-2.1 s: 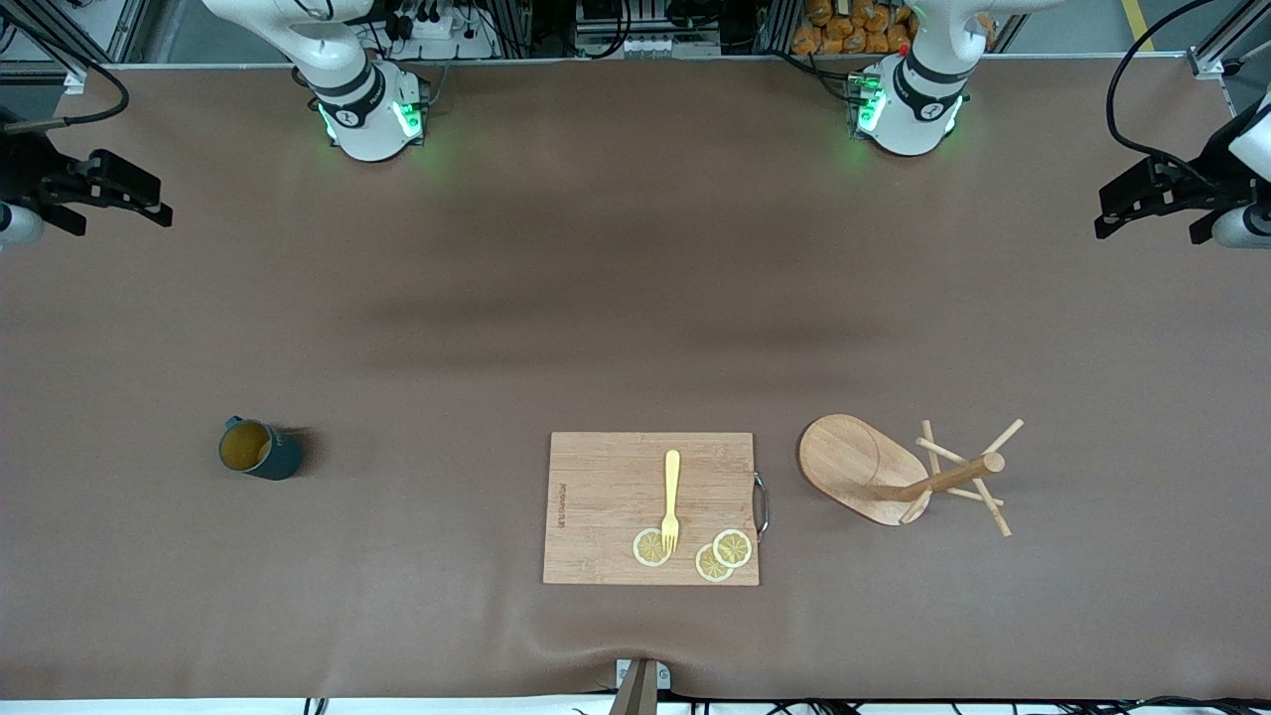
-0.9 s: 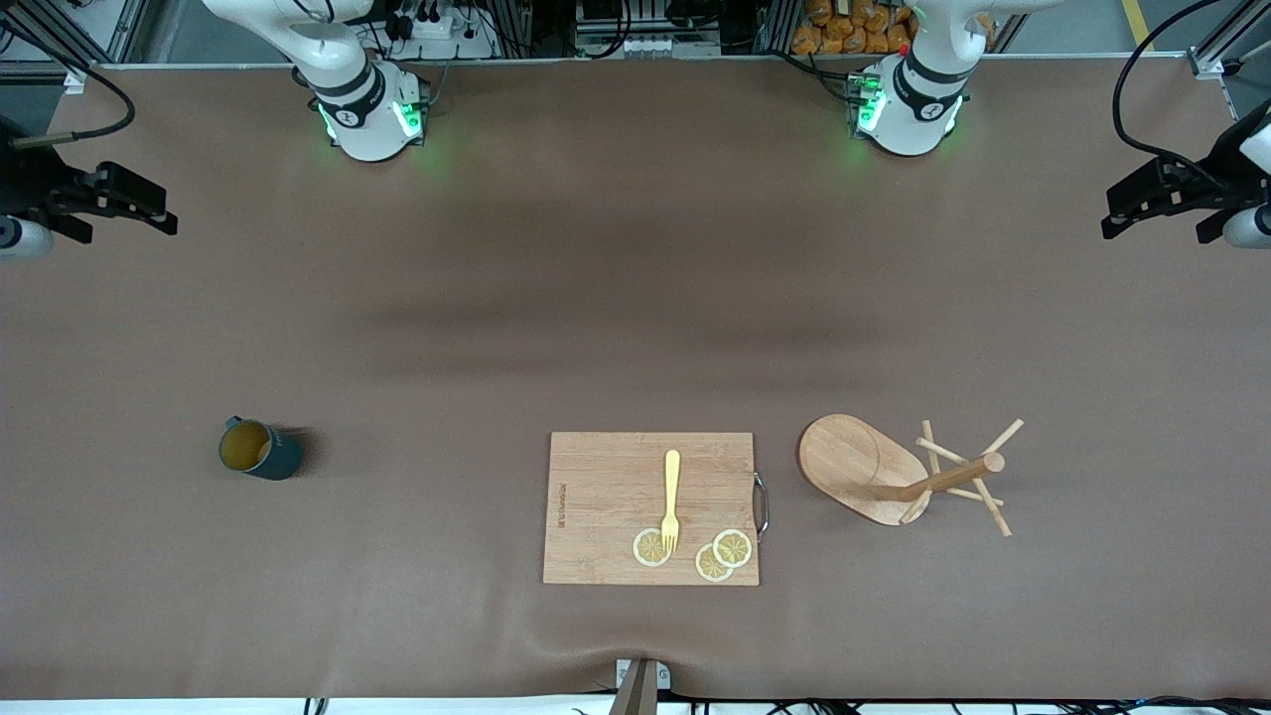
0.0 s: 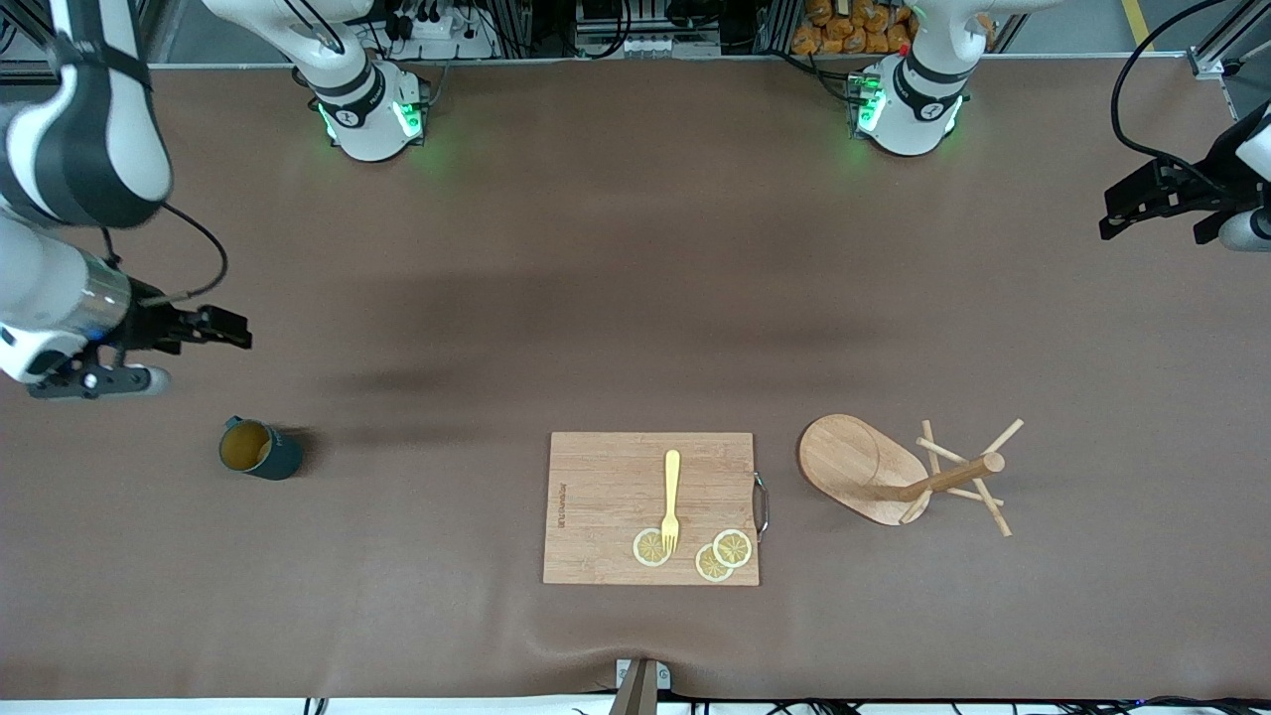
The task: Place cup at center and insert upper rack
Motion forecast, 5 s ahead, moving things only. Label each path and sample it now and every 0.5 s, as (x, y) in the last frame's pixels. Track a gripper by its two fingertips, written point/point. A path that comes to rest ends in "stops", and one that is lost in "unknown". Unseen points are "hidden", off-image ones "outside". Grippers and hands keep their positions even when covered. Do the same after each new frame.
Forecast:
dark teal mug: (260, 449) (260, 449) (260, 449) (260, 449) (260, 449) (265, 450) (278, 453) (321, 445) (439, 403) (568, 340) (636, 297)
robot's left gripper: (1106, 233)/(1193, 236) (1102, 237)/(1188, 240) (1101, 238)/(1187, 241) (1099, 240)/(1185, 243) (1099, 241)/(1184, 244) (1098, 240)/(1184, 243) (1099, 241)/(1184, 244) (1097, 242)/(1182, 245) (1097, 243)/(1182, 246) (1088, 247)/(1172, 250) (1083, 256)/(1165, 259)
robot's right gripper: (177, 345)/(244, 339) (214, 400)/(275, 391) (225, 434)/(282, 423) (241, 440)/(296, 429) (253, 442)/(301, 433) (279, 439)/(290, 437) (284, 443)/(286, 443) (321, 439)/(323, 438) (445, 390)/(447, 388) (573, 313)/(575, 312) (652, 278)/(654, 277)

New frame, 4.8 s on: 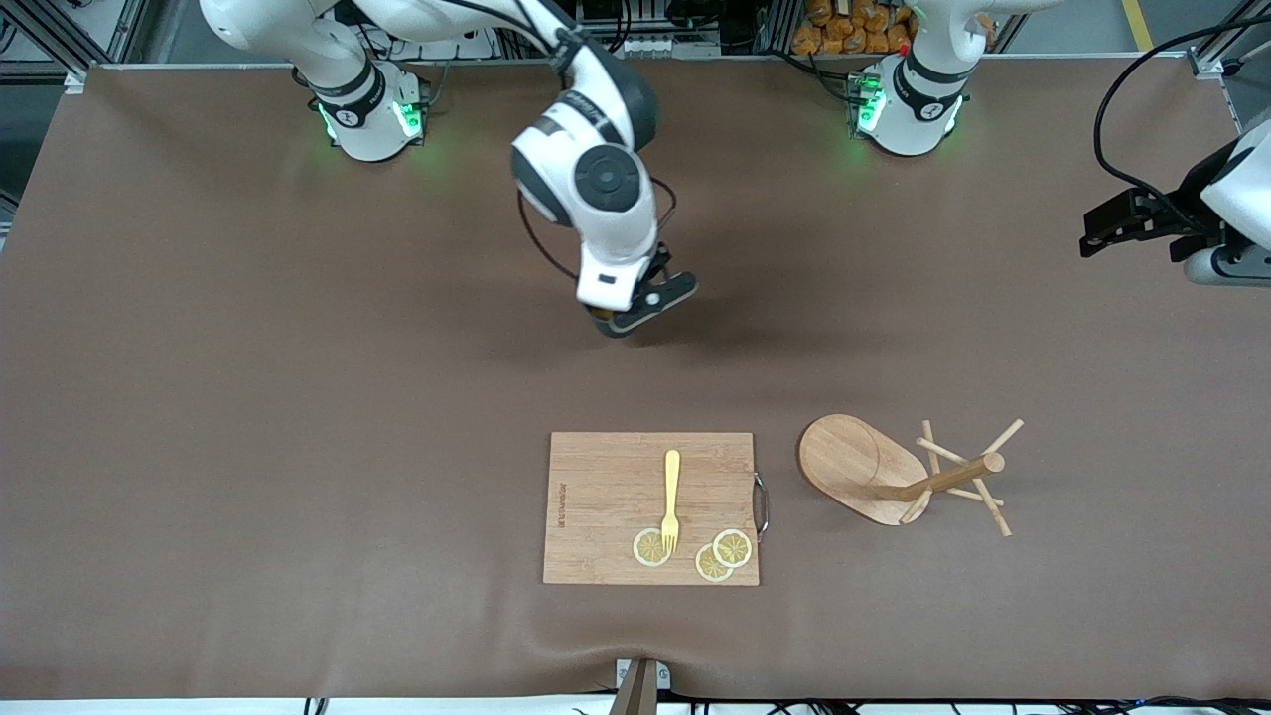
dark teal mug: (628, 306) (651, 280) stops
robot's left gripper: (1085, 251)/(1168, 254) (1079, 269)/(1161, 272) (1072, 274)/(1153, 278) (1073, 275)/(1155, 279) (1063, 265)/(1146, 271) (1069, 257)/(1153, 261) (1001, 252)/(1082, 246) (880, 235)/(956, 214) (753, 198)/(822, 169) (665, 202)/(718, 163) (633, 210)/(672, 170)
robot's right gripper: (633, 289)/(635, 288) (665, 265)/(667, 264) (673, 263)/(675, 262) (675, 268)/(677, 267) (663, 273)/(694, 264) (663, 273)/(715, 259) (593, 270)/(658, 260) (451, 263)/(526, 260) (268, 279)/(345, 273) (137, 273)/(222, 268) (36, 264)/(122, 263)

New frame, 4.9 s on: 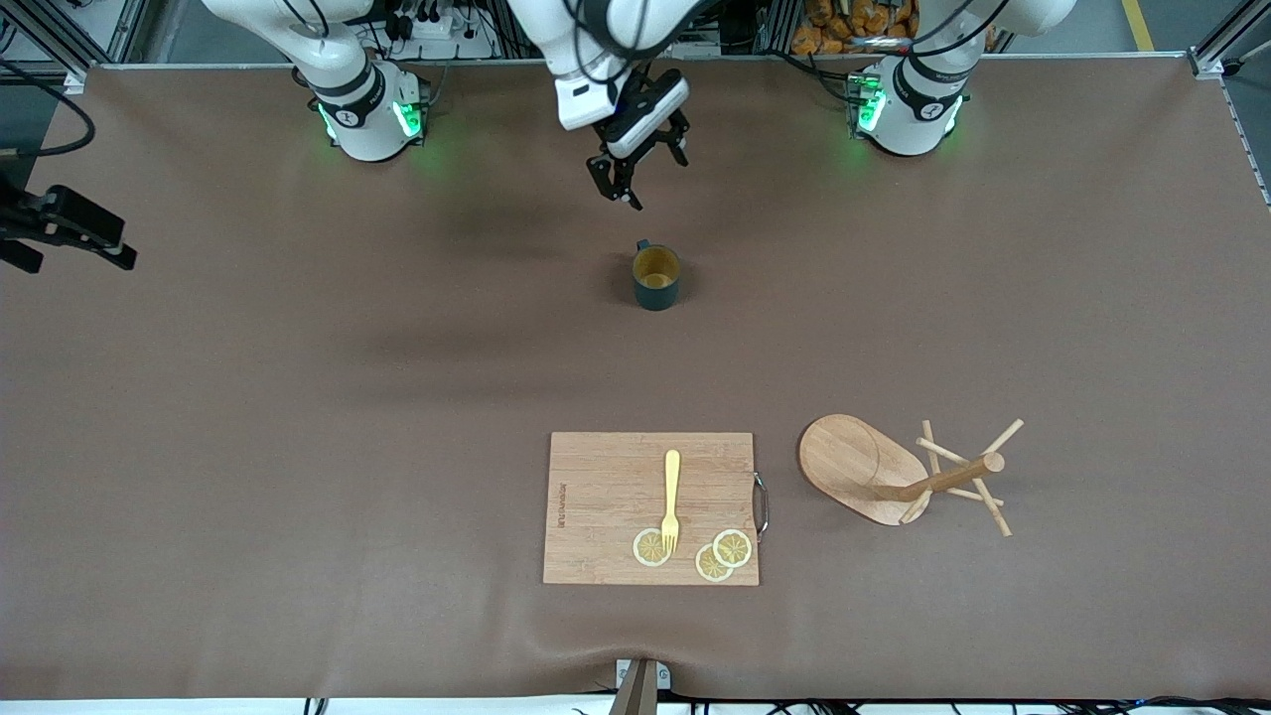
robot's left gripper: (639, 207)/(680, 166) (623, 220)/(656, 185) (623, 228)/(659, 198) (623, 241)/(661, 213) (631, 252)/(670, 226) (640, 256)/(677, 232) (641, 262)/(675, 240) (642, 267)/(671, 249) (650, 266)/(659, 260) (644, 266)/(654, 261) (629, 273)/(638, 267)
robot's right gripper: (42, 265)/(129, 262) (53, 267)/(133, 265) (56, 279)/(134, 278) (69, 291)/(145, 290) (71, 285)/(147, 283) (54, 270)/(133, 268) stops

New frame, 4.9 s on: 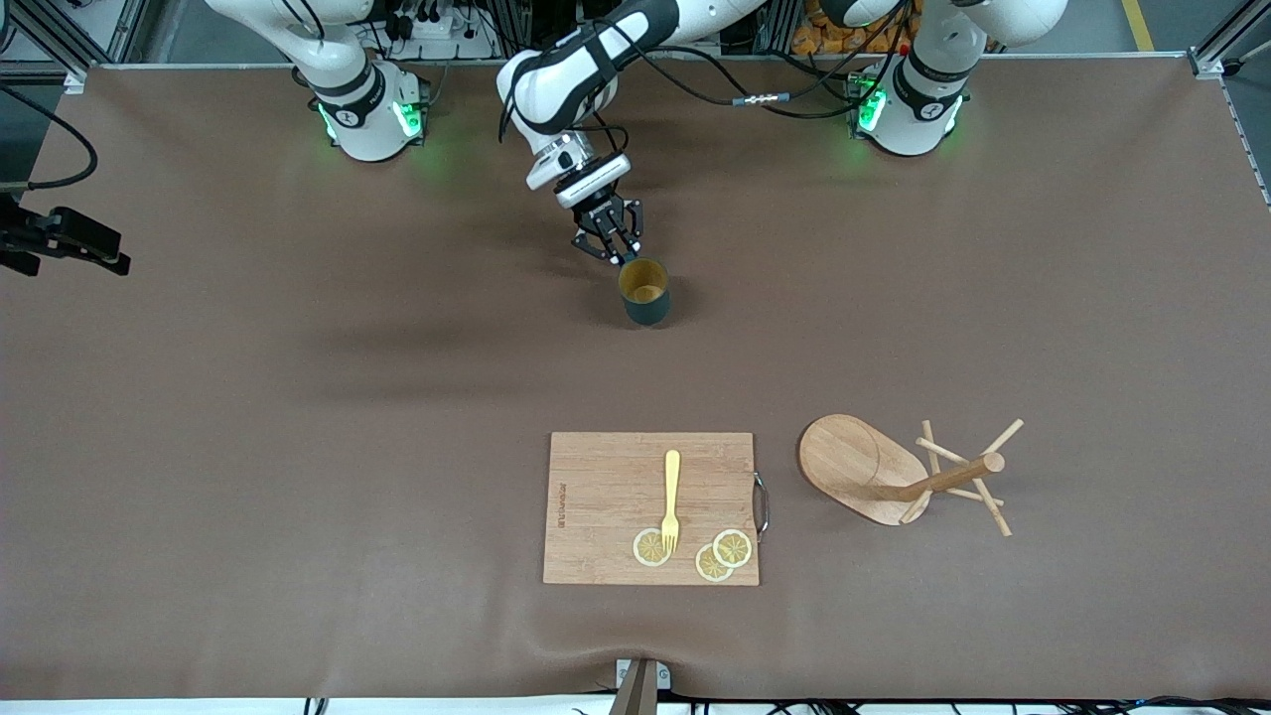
dark teal mug: (643, 290) (643, 291) (643, 292) (644, 294) (664, 301) (708, 324) (772, 357) (837, 390) (876, 411) (889, 423) (900, 433)
robot's left gripper: (629, 272)/(639, 266) (625, 273)/(634, 266) (621, 274)/(630, 267) (619, 275)/(627, 266) (638, 281)/(644, 271) (686, 306)/(689, 293) (767, 351)/(768, 336) (841, 379)/(841, 363) (919, 406)/(918, 389) (925, 415)/(924, 399) (925, 428)/(924, 413)

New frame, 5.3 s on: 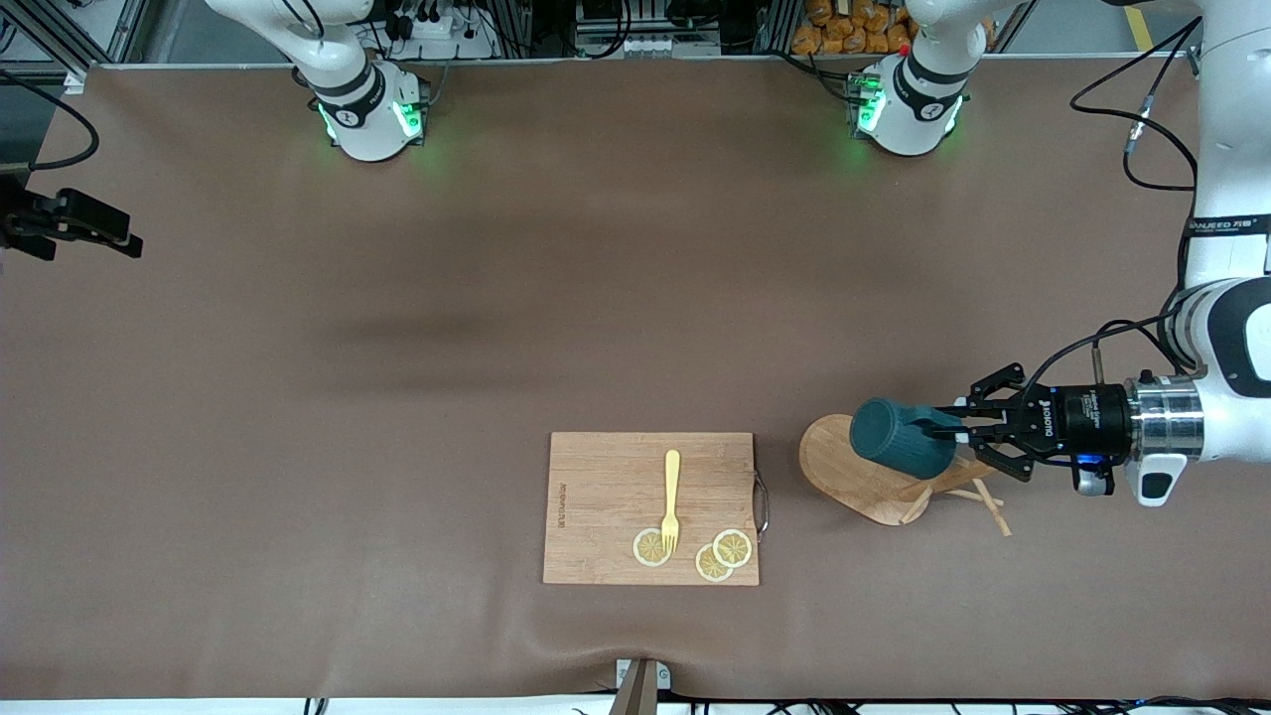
dark teal mug: (904, 437) (907, 441) (914, 444) (921, 447) stops
robot's left gripper: (933, 431)/(932, 416) (936, 434)/(935, 418) (947, 439)/(946, 424) (951, 442)/(950, 427) (953, 440)/(952, 425) (959, 454)/(955, 407) (978, 457)/(973, 389) (1013, 440)/(1003, 367) (1067, 393)/(1053, 322) (1091, 344)/(1080, 278) (1118, 282)/(1138, 238)

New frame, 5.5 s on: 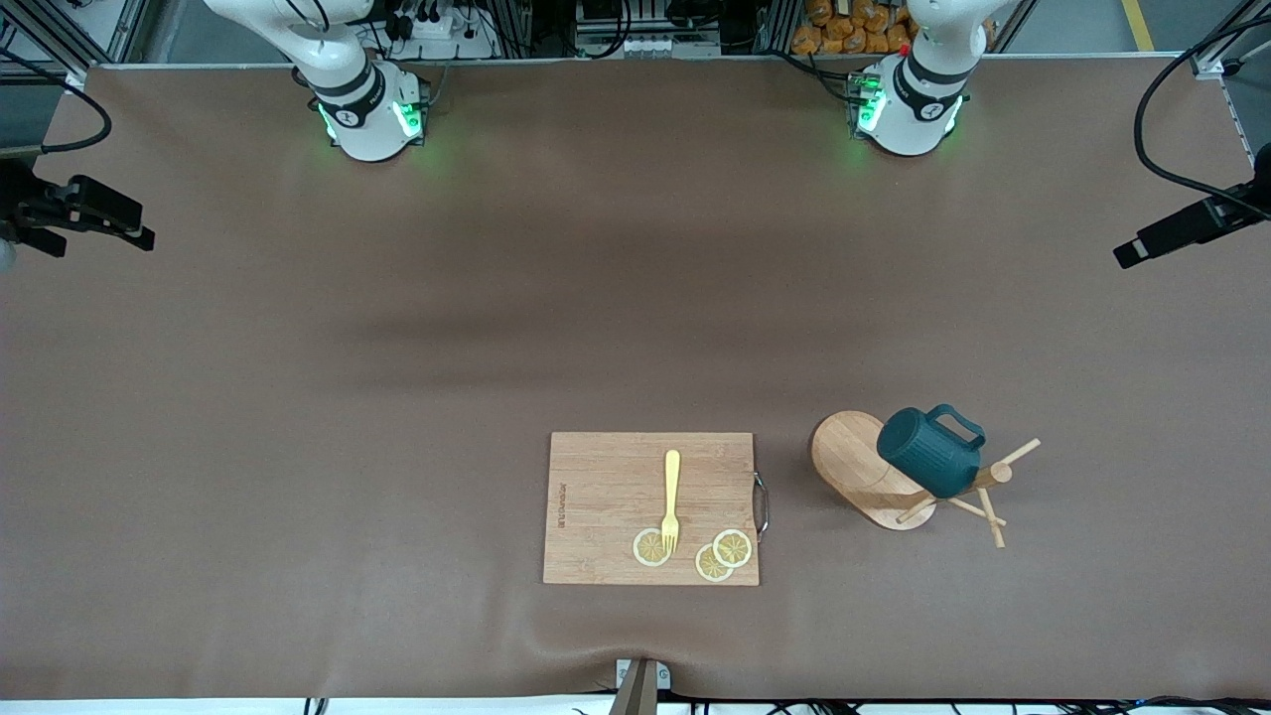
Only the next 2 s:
robot's left gripper: (1121, 259)/(1185, 235) (1115, 271)/(1196, 252) (1112, 257)/(1192, 243) (1106, 241)/(1187, 229) (1095, 239)/(1177, 229)
robot's right gripper: (67, 248)/(149, 242) (64, 246)/(148, 240) (63, 239)/(146, 233) (55, 228)/(140, 221) (48, 217)/(135, 211)

